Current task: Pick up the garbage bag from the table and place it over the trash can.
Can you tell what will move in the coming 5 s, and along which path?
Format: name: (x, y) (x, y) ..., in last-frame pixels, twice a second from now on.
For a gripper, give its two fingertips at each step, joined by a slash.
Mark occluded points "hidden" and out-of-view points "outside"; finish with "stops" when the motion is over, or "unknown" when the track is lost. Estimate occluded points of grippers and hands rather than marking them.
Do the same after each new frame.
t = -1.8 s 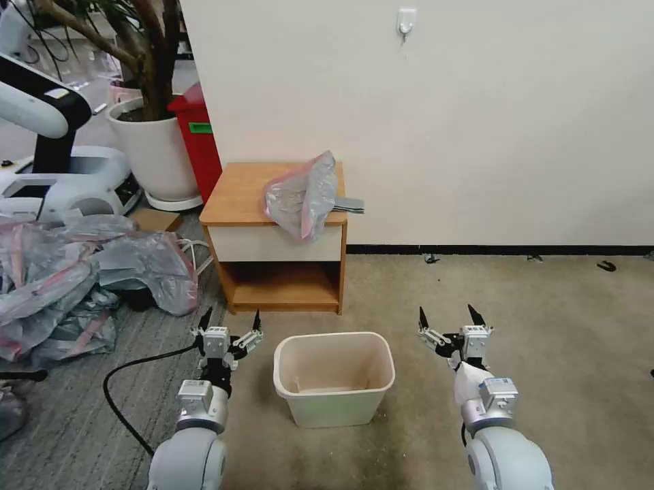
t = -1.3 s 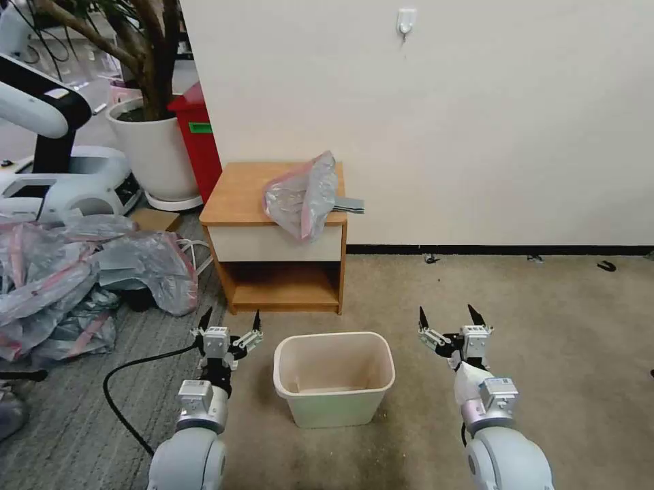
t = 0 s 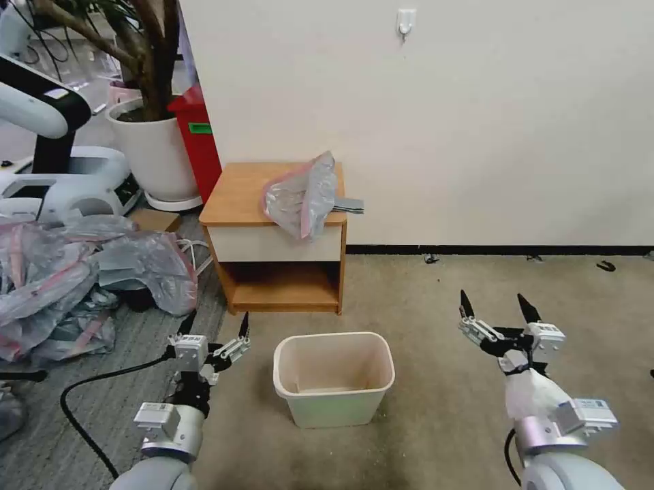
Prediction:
translucent grey garbage bag: (306, 197) (306, 197) (306, 197) (306, 197) (306, 197) (306, 197) (306, 197) (302, 224) (299, 250) (291, 299) (267, 399)
robot's left gripper: (196, 313)/(247, 315) (187, 321)/(238, 321) (182, 322)/(233, 322) (158, 328)/(212, 325) (150, 331)/(206, 327) (141, 335)/(198, 330) (138, 337)/(196, 333) (141, 340)/(199, 335) (143, 338)/(200, 333) (148, 332)/(205, 327) (154, 333)/(210, 328)
robot's right gripper: (519, 297)/(464, 292) (462, 284)/(427, 266) (395, 249)/(391, 214) (353, 223)/(349, 188) (352, 212)/(346, 178) (353, 213)/(345, 184) (351, 208)/(347, 194) (348, 202)/(348, 202) (349, 214)/(349, 214) (342, 279)/(342, 279) (307, 352)/(306, 352)

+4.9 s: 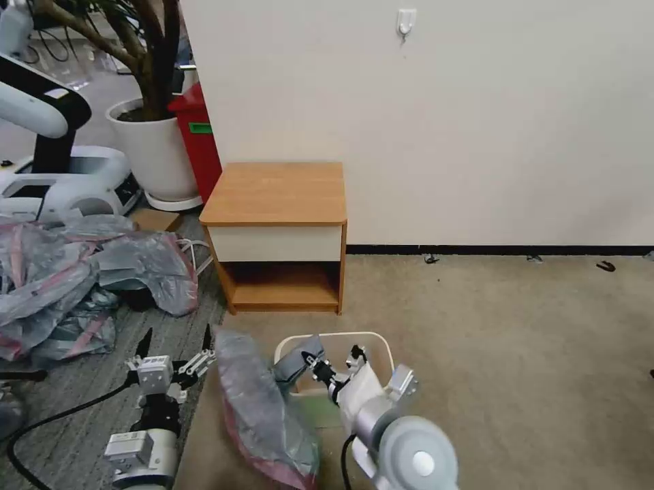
translucent grey garbage bag: (268, 406) (266, 385) (262, 388) (261, 390) (267, 390) (278, 383) (290, 376) stops
robot's left gripper: (153, 332)/(209, 327) (156, 328)/(212, 325) (156, 326)/(214, 327) (158, 326)/(216, 328) (168, 327)/(225, 331) (202, 339)/(255, 351) (236, 321)/(288, 343) (262, 356)/(309, 358) (247, 361)/(293, 360) (236, 363)/(281, 360) (238, 371)/(276, 368)
robot's right gripper: (304, 355)/(304, 355) (314, 352)/(314, 352) (318, 354)/(318, 353) (328, 364)/(314, 359) (357, 367)/(322, 358) (368, 363)/(330, 353) (371, 359)/(333, 348) (392, 356)/(354, 343) (399, 357)/(362, 343) (402, 355)/(366, 341) (405, 356)/(371, 343)

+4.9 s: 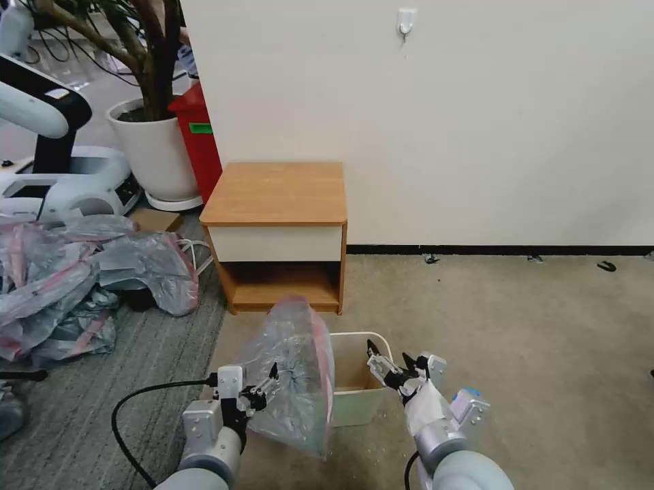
translucent grey garbage bag: (289, 377) (292, 375) (299, 373) (311, 368) (315, 367) (315, 367) (313, 366) (311, 365) (308, 364) (305, 362) (303, 359)
robot's left gripper: (236, 369)/(276, 366) (243, 373)/(275, 371) (249, 376)/(279, 374) (261, 375)/(290, 374) (260, 373)/(288, 372) (265, 371)/(292, 369) (269, 368)/(288, 366) (277, 369)/(281, 369) (277, 367)/(279, 366) (268, 356)/(270, 356) (269, 357)/(271, 357)
robot's right gripper: (404, 355)/(370, 342) (409, 358)/(376, 344) (414, 359)/(381, 345) (417, 358)/(385, 344) (413, 359)/(382, 345) (415, 359)/(384, 346) (414, 360)/(385, 347) (417, 361)/(388, 348) (426, 345)/(395, 335) (390, 325)/(351, 344) (344, 340)/(310, 361)

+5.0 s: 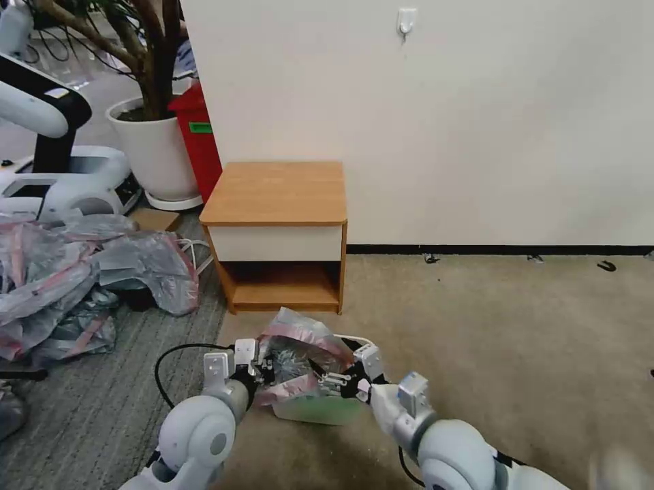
translucent grey garbage bag: (302, 359) (307, 357) (307, 359) (305, 361) (307, 367) (310, 363) (313, 358) (316, 356) (317, 349) (317, 342) (315, 335)
cream plastic trash can: (320, 378) (329, 374) (333, 373) (332, 377) (330, 382) (330, 384) (331, 381) (333, 376) (330, 366) (326, 356) (318, 346)
robot's left gripper: (270, 357)/(272, 357) (278, 354)/(280, 354) (279, 356)/(281, 356) (281, 358)/(283, 358) (276, 363)/(278, 363) (277, 363)/(279, 363) (275, 355)/(276, 355) (281, 346)/(283, 346) (278, 336)/(280, 336) (272, 328)/(274, 328) (264, 322)/(266, 322)
robot's right gripper: (344, 341)/(311, 360) (355, 345)/(323, 360) (353, 344)/(328, 355) (341, 346)/(336, 349) (341, 339)/(341, 339) (354, 318)/(354, 318) (373, 317)/(373, 317) (385, 323)/(382, 324) (400, 330)/(390, 334) (410, 329)/(408, 330) (414, 329)/(400, 336)

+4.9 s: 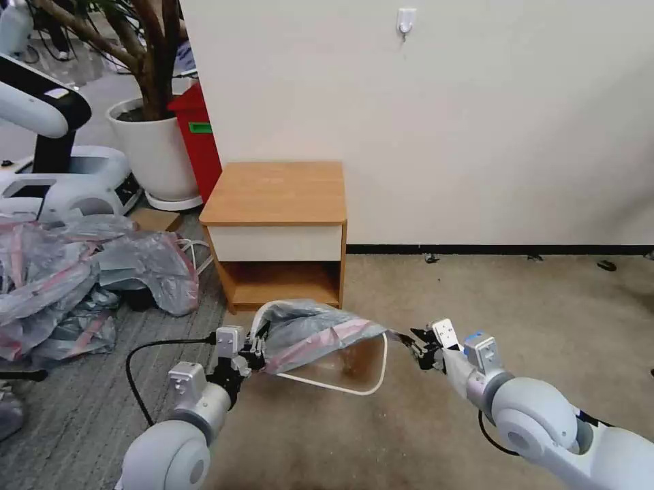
translucent grey garbage bag: (316, 336) (313, 331) (304, 317) (310, 320) (319, 322) (320, 322) (318, 322) (318, 323) (315, 317) (307, 306) (305, 302)
cream plastic trash can: (320, 347) (309, 341) (301, 327) (308, 330) (315, 333) (316, 333) (314, 333) (314, 333) (309, 326) (302, 315) (300, 310)
robot's left gripper: (266, 323)/(268, 323) (257, 324)/(259, 324) (251, 317)/(253, 317) (259, 320)/(260, 320) (266, 318)/(268, 318) (266, 317)/(267, 317) (264, 317)/(266, 317) (264, 318)/(266, 318) (262, 317)/(264, 317) (249, 308)/(251, 308) (248, 307)/(250, 307)
robot's right gripper: (413, 330)/(402, 335) (430, 317)/(399, 331) (416, 298)/(374, 305) (374, 321)/(336, 312) (357, 339)/(325, 329) (354, 344)/(326, 336) (344, 342)/(322, 333) (334, 336)/(330, 334) (331, 330)/(331, 330) (342, 336)/(341, 335) (340, 331)/(336, 329)

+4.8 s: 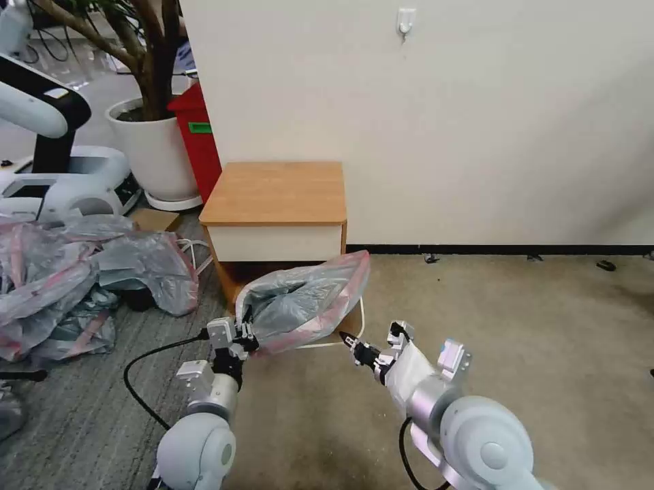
robot's left gripper: (249, 308)/(250, 308) (249, 308)/(251, 308) (254, 309)/(256, 309) (253, 309)/(255, 308) (257, 307)/(258, 307) (256, 308)/(258, 308) (255, 308)/(256, 308) (251, 307)/(253, 307) (244, 304)/(246, 303) (241, 302)/(243, 302) (236, 302)/(237, 301)
robot's right gripper: (342, 334)/(342, 334) (340, 326)/(326, 319) (341, 328)/(311, 310) (353, 328)/(322, 311) (342, 325)/(316, 310) (336, 322)/(320, 312) (330, 317)/(330, 317) (334, 319)/(334, 319) (340, 318)/(340, 318) (347, 323)/(347, 323) (355, 323)/(355, 323)

